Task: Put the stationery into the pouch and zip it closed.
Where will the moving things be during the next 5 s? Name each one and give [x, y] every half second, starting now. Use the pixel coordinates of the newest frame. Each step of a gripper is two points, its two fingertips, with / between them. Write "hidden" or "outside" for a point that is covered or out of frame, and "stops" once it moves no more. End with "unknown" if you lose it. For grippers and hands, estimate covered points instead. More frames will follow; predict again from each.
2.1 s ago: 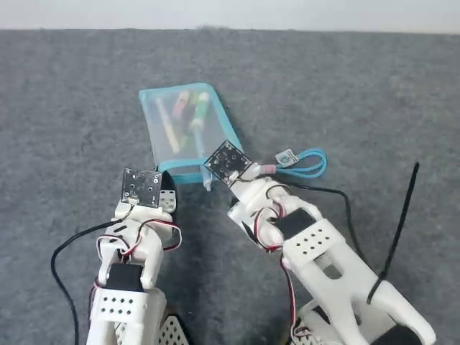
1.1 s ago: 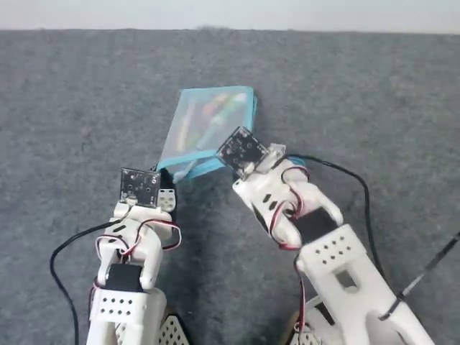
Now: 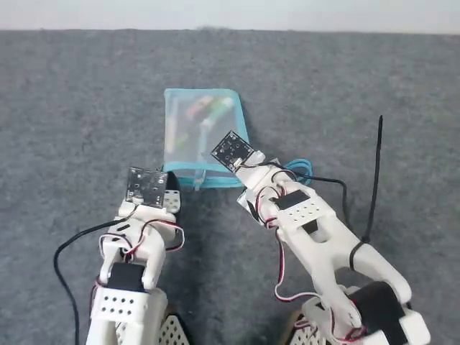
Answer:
translucent blue-trimmed zipper pouch: [204, 139] [200, 135] [195, 132] [193, 131] [193, 132] [198, 134] [197, 135] [196, 136] [196, 136] [198, 136] [201, 135]
light blue pen: [201, 158] [205, 150] [210, 143] [213, 140] [214, 146] [214, 149] [215, 150] [216, 151] [217, 152] [218, 153] [229, 152]
green and white glue stick: [218, 114] [208, 111] [197, 107] [193, 106] [199, 108] [202, 109] [203, 109] [204, 110] [205, 110] [206, 111] [211, 112]
pink stationery stick: [200, 107] [186, 107] [173, 107] [167, 106] [172, 105] [176, 105] stops
pale yellow pen: [172, 127] [166, 130] [161, 133] [159, 135] [162, 134] stops
lime green pen: [196, 124] [189, 122] [182, 120] [180, 120] [185, 121] [188, 121] stops
left gripper: [162, 167]/[169, 171] [167, 168]/[174, 172] [172, 168]/[179, 172] [175, 169]/[183, 172] [175, 169]/[183, 172] [175, 170]/[183, 174] stops
right gripper: [244, 182]/[252, 175] [245, 171]/[253, 166] [246, 160]/[254, 156] [241, 158]/[250, 154] [227, 168]/[236, 162] [222, 172]/[232, 166] [226, 174]/[235, 168] [229, 176]/[238, 169] [230, 177]/[238, 170] [229, 178]/[238, 171] [255, 177]/[262, 170]

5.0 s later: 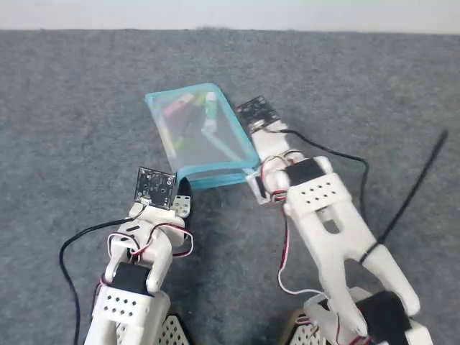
light blue pen: [229, 152] [221, 159] [219, 164] [214, 165] [212, 167] [212, 169] [208, 171] [209, 173] [211, 172] stops
right gripper: [255, 177]/[262, 170] [255, 175]/[261, 168] [252, 177]/[259, 169] [242, 180]/[249, 172] [236, 183]/[242, 175] [232, 186]/[239, 177] [227, 191]/[235, 184] [242, 189]/[250, 182] [255, 183]/[263, 175] [234, 188]/[241, 180] [231, 187]/[238, 179]

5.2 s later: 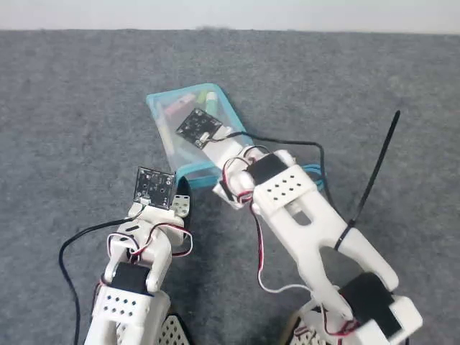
translucent blue-trimmed zipper pouch: [201, 135] [201, 135] [201, 135] [201, 135] [201, 135] [201, 135] [193, 133] [180, 131] [178, 130] [181, 131] [185, 133]
light blue pen: [209, 169] [229, 170] [246, 165] [242, 170] [236, 166] [230, 162] [218, 155] [202, 145] [189, 148] [186, 153] [192, 157]
green and white glue stick: [211, 112] [211, 112] [211, 112] [211, 112] [211, 112] [211, 112] [202, 110] [188, 108] [184, 107] [186, 107] [194, 110]
pink stationery stick: [179, 105] [179, 105] [179, 105] [179, 105] [179, 105] [179, 105] [170, 106] [154, 108] [153, 107] [158, 106] [166, 104]
pale yellow pen: [165, 131] [165, 131] [165, 131] [165, 131] [165, 131] [165, 131] [160, 133] [152, 135] [151, 136] [154, 135] [158, 133]
lime green pen: [194, 121] [198, 121] [198, 121] [198, 121] [198, 121] [198, 121] [190, 120] [177, 119] [173, 119] [176, 120] [181, 121]
left gripper: [175, 171]/[183, 176] [175, 171]/[183, 176] [175, 171]/[183, 176] [175, 171]/[183, 176] [175, 171]/[183, 176] [175, 171]/[183, 176] [173, 171]/[181, 175] [170, 170]/[177, 174] [167, 170]/[174, 174] [166, 170]/[173, 174] [161, 169]/[168, 172]
right gripper: [230, 187]/[237, 179] [249, 189]/[255, 181] [280, 180]/[285, 171] [255, 185]/[262, 177] [252, 184]/[259, 176] [249, 182]/[256, 174] [237, 172]/[244, 164] [217, 155]/[226, 149] [203, 148]/[212, 142] [216, 166]/[225, 159] [232, 180]/[241, 173]

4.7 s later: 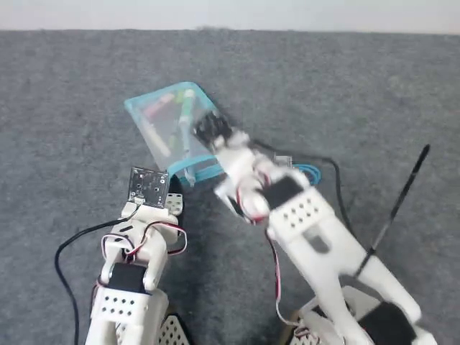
translucent blue-trimmed zipper pouch: [182, 131] [187, 135] [193, 139] [194, 139] [195, 138] [195, 138] [194, 137] stops
light blue pen: [187, 154] [195, 159] [204, 164] [205, 162] [206, 161] [208, 160] [210, 158] [212, 157] [220, 154] [230, 155] [230, 162]
green and white glue stick: [187, 107] [198, 112] [209, 117] [209, 117] [210, 116] [209, 115] stops
pink stationery stick: [159, 105] [171, 104] [184, 103] [184, 103] [184, 104] [183, 104] [181, 103] stops
pale yellow pen: [155, 135] [161, 131] [167, 127] [169, 128] [170, 128] [170, 128] [169, 128] [168, 128] [166, 128] stops
lime green pen: [176, 120] [185, 122] [194, 124] [195, 124] [195, 124] [195, 123] [195, 123] [194, 122] [191, 120] stops
left gripper: [166, 170]/[173, 174] [158, 167]/[165, 171] [149, 165]/[156, 169] [151, 164]/[158, 169] [153, 164]/[160, 168] stops
right gripper: [227, 178]/[236, 171] [235, 181]/[244, 174] [242, 184]/[251, 177] [229, 183]/[238, 177] [215, 183]/[224, 177] [213, 184]/[222, 178] [216, 185]/[225, 179] [219, 183]/[227, 176] [230, 176]/[238, 170] [242, 176]/[250, 169] [241, 180]/[249, 173]

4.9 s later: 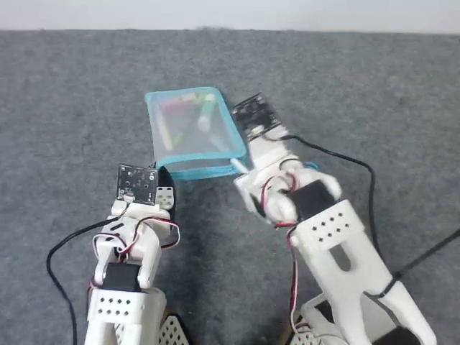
translucent blue-trimmed zipper pouch: [195, 134] [195, 134] [195, 133] [195, 133] [195, 133] [195, 134] [194, 135] [194, 135] [191, 134] [183, 132] [175, 130]
light blue pen: [234, 160] [213, 170] [243, 153] [245, 156] [248, 159] [247, 162] [238, 167] [237, 167] [227, 162] [208, 153] [189, 144]
pink stationery stick: [178, 102] [178, 102] [178, 101] [178, 101] [178, 101] [178, 101] [178, 101] [178, 101] [173, 101] [160, 103] [147, 105]
pale yellow pen: [163, 128] [163, 128] [163, 128] [162, 128] [161, 128] [160, 128] [160, 129] [160, 129] [157, 129] [150, 130] [143, 131]
right gripper: [245, 178]/[253, 171] [224, 186]/[232, 179] [266, 169]/[271, 161] [271, 172]/[276, 164] [275, 176]/[281, 168] [269, 180]/[276, 172] [249, 187]/[256, 178] [259, 186]/[265, 178] [245, 180]/[251, 172] [218, 173]/[225, 165] [191, 165]/[199, 158]

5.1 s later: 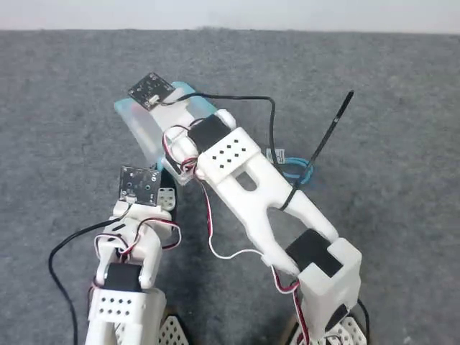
translucent blue-trimmed zipper pouch: [173, 129] [174, 129] [174, 129] [175, 129] [174, 129] [172, 128] [172, 128] [172, 128] [167, 129] [162, 130] [159, 130]
light blue pen: [185, 142] [189, 143] [193, 143] [196, 143] [192, 145] [194, 144] [194, 143] [192, 143] [188, 144] [182, 142] [178, 138]
green and white glue stick: hidden hidden hidden [178, 109] [177, 108] [174, 108] [174, 108] [173, 108] [170, 111] [165, 113] [168, 115]
pale yellow pen: [142, 132] [142, 131] [142, 131] [142, 131] [142, 131] [139, 134] [139, 134] [138, 133] [131, 132] [125, 131] [124, 130]
lime green pen: hidden hidden hidden [167, 118] [166, 118] [160, 119] [160, 119] [160, 119] [157, 120] [152, 120] [153, 121]
left gripper: [155, 164]/[162, 167] [155, 164]/[162, 167] [154, 164]/[161, 167] [154, 164]/[161, 167] [154, 164]/[161, 167] [154, 164]/[161, 167] [154, 164]/[161, 167] [151, 163]/[158, 166] [137, 158]/[144, 161] [128, 155]/[136, 157] [120, 153]/[128, 154]
right gripper: [186, 164]/[194, 157] [201, 163]/[208, 156] [215, 163]/[222, 155] [221, 163]/[227, 155] [200, 165]/[207, 157] [226, 163]/[233, 156] [232, 157]/[239, 150] [236, 156]/[243, 148] [231, 172]/[239, 165] [222, 171]/[230, 164] [219, 147]/[225, 140]

